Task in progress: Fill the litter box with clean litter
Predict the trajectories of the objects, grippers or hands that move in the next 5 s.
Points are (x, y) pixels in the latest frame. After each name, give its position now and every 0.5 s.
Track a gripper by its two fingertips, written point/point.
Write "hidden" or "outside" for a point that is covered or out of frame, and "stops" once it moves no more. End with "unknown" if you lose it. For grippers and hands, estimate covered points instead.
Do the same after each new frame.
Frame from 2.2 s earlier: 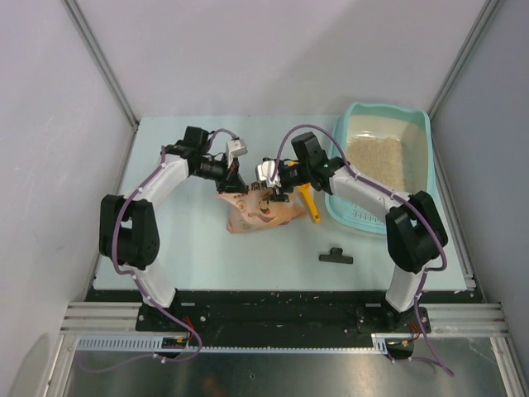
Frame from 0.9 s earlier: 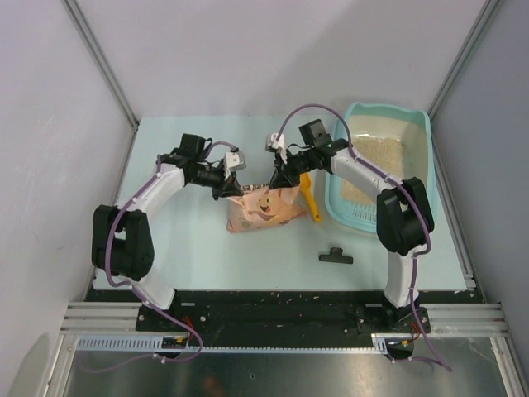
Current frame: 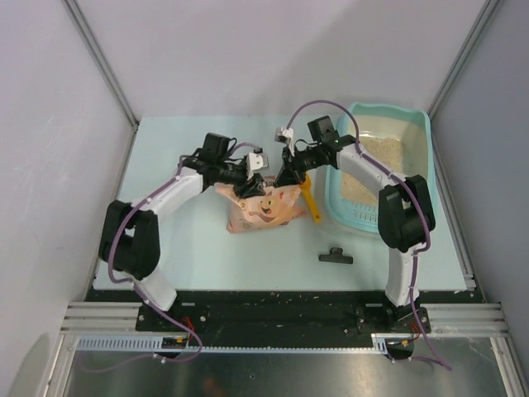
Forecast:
pink litter bag: (261, 206) (262, 205) (262, 205) (261, 205) (263, 206) (263, 209) (251, 210) stops
robot's left gripper: (265, 183)/(266, 194) (266, 194)/(266, 194) (266, 193)/(266, 193) (264, 192)/(264, 192) (258, 190)/(260, 195) (243, 200)/(243, 200) (244, 193)/(246, 204) (271, 188)/(272, 193) (273, 193)/(273, 193) stops
robot's right gripper: (275, 185)/(275, 185) (286, 169)/(290, 158) (281, 199)/(278, 180) (284, 194)/(283, 183) (286, 191)/(286, 191) (283, 194)/(283, 194) (272, 195)/(272, 195) (272, 195)/(272, 195) (287, 197)/(286, 192) (329, 222)/(328, 213) (338, 251)/(337, 241)

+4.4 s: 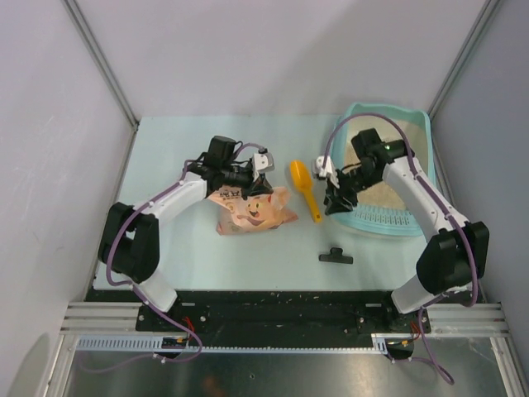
black bag clip: (336, 256) (336, 256) (336, 256) (336, 255) (329, 245) (312, 222) (294, 198) (287, 192) stops
robot's right gripper: (326, 213)/(325, 204) (339, 250)/(338, 240) (340, 254)/(339, 244) (339, 252)/(339, 247) (337, 240)/(337, 240) (310, 196)/(310, 196) (297, 191)/(297, 191) (291, 192)/(291, 192) (293, 197)/(294, 188) (295, 201)/(296, 188) (290, 198)/(291, 190)

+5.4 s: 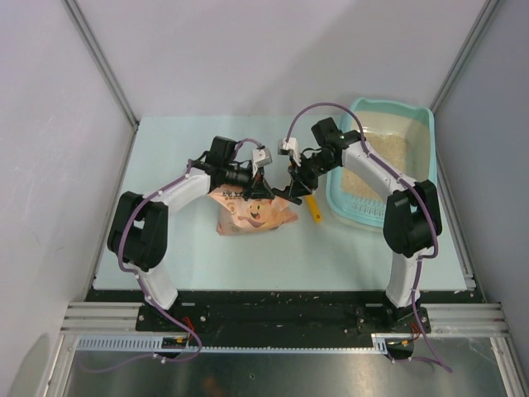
black bag clip: (287, 194) (295, 186) (295, 189) (293, 192) (290, 193) (288, 192) (288, 191) (287, 191) (280, 190) (275, 191) (272, 192)
robot's left gripper: (275, 197)/(275, 197) (274, 194)/(275, 198) (274, 195)/(274, 195) (272, 193)/(273, 198) (249, 194)/(250, 195) (249, 195)/(249, 195) (249, 195)/(249, 195) (249, 195)/(249, 195) (249, 195)/(249, 195) (249, 193)/(250, 196) (242, 193)/(242, 193)
robot's right gripper: (289, 198)/(289, 192) (297, 186)/(297, 185) (300, 186)/(300, 186) (296, 191)/(296, 190) (291, 193)/(291, 192) (290, 190)/(289, 190) (289, 190)/(289, 189) (295, 185)/(294, 184) (281, 191)/(281, 190) (277, 190)/(277, 189) (273, 191)/(273, 190)

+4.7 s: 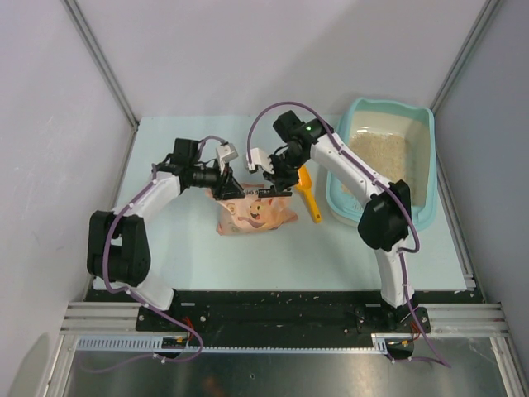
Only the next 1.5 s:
robot's left gripper: (244, 191)/(245, 195) (242, 194)/(242, 194) (242, 194)/(242, 194) (240, 178)/(243, 184)
robot's right gripper: (276, 191)/(276, 190) (270, 191)/(270, 190) (270, 192)/(269, 190) (267, 186)/(266, 166)

